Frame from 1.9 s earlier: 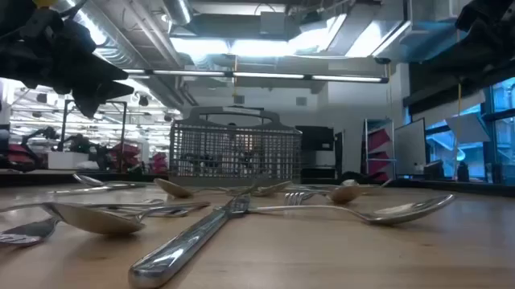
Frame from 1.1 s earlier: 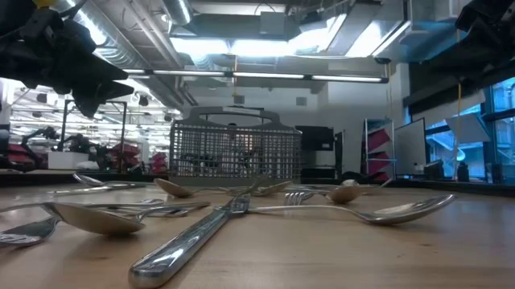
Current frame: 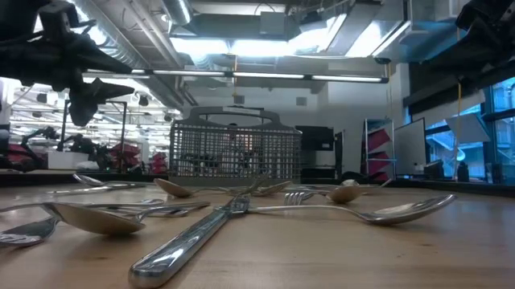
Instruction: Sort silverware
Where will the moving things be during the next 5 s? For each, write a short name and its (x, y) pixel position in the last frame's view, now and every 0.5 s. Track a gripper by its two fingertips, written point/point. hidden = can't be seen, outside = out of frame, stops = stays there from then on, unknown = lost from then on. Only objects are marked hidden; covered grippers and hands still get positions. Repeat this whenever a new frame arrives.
small silver spoon: (106, 182) (106, 182) (106, 182) (106, 182) (106, 182) (106, 182) (106, 182) (106, 182) (116, 183) (124, 176) (165, 112)
robot's left gripper: (134, 90)/(132, 72) (139, 82)/(140, 65) (151, 46)/(151, 33) (135, 110)/(133, 112) (105, 142)/(122, 141) (106, 154)/(126, 152) (115, 172)/(131, 167) (108, 186)/(124, 181) (113, 188)/(115, 188) (124, 176)/(125, 176) (182, 108)/(182, 108)
robot's right gripper: (430, 65)/(427, 71) (411, 34)/(410, 40) (409, 34)/(409, 40) (404, 41)/(404, 47) (403, 42)/(403, 48) (403, 41)/(403, 48) (404, 46)/(404, 52) stops

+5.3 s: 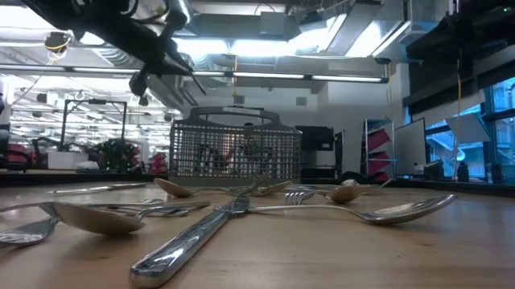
small silver spoon: (190, 73) (179, 83) (182, 92) (188, 100) (193, 117) (195, 136) stops
robot's left gripper: (192, 72)/(193, 71) (179, 76)/(180, 75) (190, 91)/(191, 90) (197, 102)/(198, 101) (195, 105)/(198, 104) (191, 102)/(199, 99) (200, 65)/(206, 59) (210, 60)/(214, 52) (202, 82)/(207, 74) (201, 82)/(206, 74) (196, 89)/(201, 82)
robot's right gripper: (404, 52)/(405, 57) (404, 52)/(405, 57) (404, 52)/(405, 57) (404, 52)/(405, 57) (404, 52)/(405, 57) (404, 52)/(405, 57) (403, 50)/(404, 55) (379, 44)/(376, 50) (347, 68)/(346, 75) (342, 127)/(348, 134) (337, 166)/(345, 170)

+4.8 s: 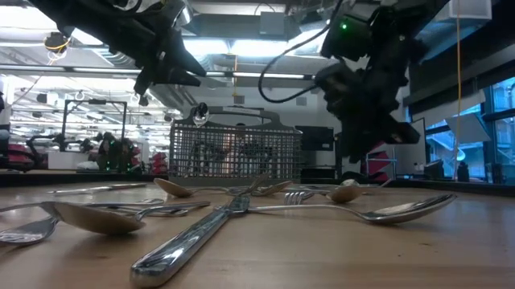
silver spoon: (336, 193) (336, 193) (336, 193) (336, 193) (335, 193) (330, 193) (329, 193) (326, 192) (324, 191) (286, 139) (240, 74)
silver fork: (303, 196) (303, 196) (303, 196) (303, 196) (303, 196) (303, 196) (302, 196) (297, 196) (292, 196) stops
robot's left gripper: (200, 83)/(205, 75) (194, 93)/(199, 86) (194, 93)/(199, 86) (191, 97)/(197, 90) (191, 97)/(197, 90) (191, 97)/(197, 89) (191, 97)/(197, 90) (191, 97)/(197, 90) (191, 97)/(197, 89) (191, 97)/(198, 88) (164, 93)/(171, 84)
robot's right gripper: (342, 158)/(349, 163) (334, 166)/(341, 171) (329, 144)/(324, 149) (323, 159)/(314, 155) (344, 174)/(333, 170) (333, 191)/(323, 187) (335, 207)/(325, 203) (337, 212)/(332, 209) (332, 202)/(331, 201) (327, 162)/(326, 162) (240, 76)/(240, 76)

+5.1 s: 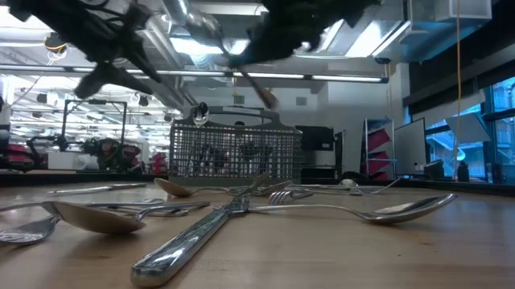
silver spoon: (231, 61) (212, 45) (177, 61) (179, 91) (179, 107) (181, 119) (183, 132) (184, 142) stops
robot's left gripper: (153, 91)/(160, 81) (141, 82)/(148, 73) (140, 83)/(147, 74) (140, 83)/(147, 74) (140, 83)/(147, 74) (140, 83)/(147, 74) (140, 81)/(145, 70) (142, 47)/(142, 28) (106, 66)/(95, 41) (96, 78)/(104, 47) (61, 157)/(88, 134)
robot's right gripper: (227, 62)/(227, 62) (210, 34)/(210, 34) (177, 59)/(177, 59) (178, 95)/(178, 95) (180, 107)/(181, 107) (181, 108)/(187, 108) (178, 72)/(182, 72) (253, 52)/(252, 54) (328, 44)/(324, 48) (333, 44)/(328, 48) (334, 45)/(328, 48)

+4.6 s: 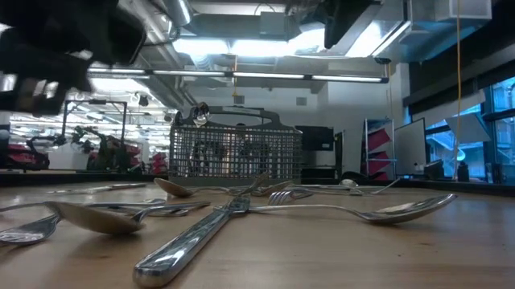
wide-handled silver fork: (71, 218) (71, 218) (71, 218) (71, 218) (73, 218) (78, 218) (78, 217) (80, 208) (109, 146) (178, 66) (243, 34)
robot's left gripper: (82, 90)/(96, 60) (68, 170)/(96, 147) (64, 193)/(94, 173) (72, 202)/(102, 185) (80, 208)/(109, 194) (83, 203)/(111, 188) (84, 217)/(105, 209) (101, 208)/(103, 207) (98, 161)/(99, 160) (207, 32)/(207, 32) (276, 24)/(276, 24)
robot's right gripper: (333, 44)/(328, 48) (334, 45)/(328, 48) (335, 42)/(329, 46) (335, 42)/(329, 46) (335, 42)/(329, 46) (335, 42)/(329, 46) (334, 42)/(329, 46) (335, 42)/(329, 46) (335, 42)/(329, 46) (340, 32)/(335, 36) (350, 14)/(346, 16)

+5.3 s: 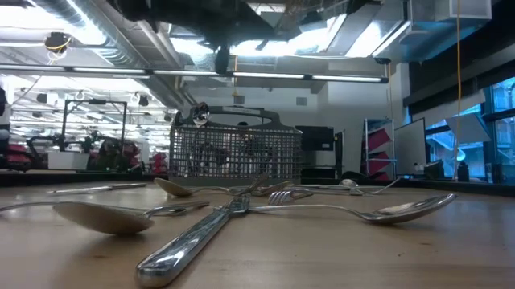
wide-handled silver fork: (253, 35) (255, 56) (254, 63) (253, 71) (246, 82) (248, 79) (250, 78) (250, 78) (251, 75) (249, 78) (249, 81)
robot's left gripper: (275, 32)/(275, 32) (260, 52)/(260, 52) (260, 52)/(260, 52) (253, 76)/(253, 76) (245, 87)/(245, 87) (247, 82)/(247, 82) (250, 80)/(250, 80) (250, 79)/(250, 79) (251, 77)/(251, 77) (250, 79)/(250, 79) (245, 88)/(250, 78)
robot's right gripper: (352, 13)/(348, 15) (352, 13)/(348, 15) (352, 13)/(348, 15) (353, 9)/(349, 12) outside (292, 14)/(289, 14) (276, 35)/(273, 34) (271, 38)/(269, 37) (263, 72)/(261, 70) stops

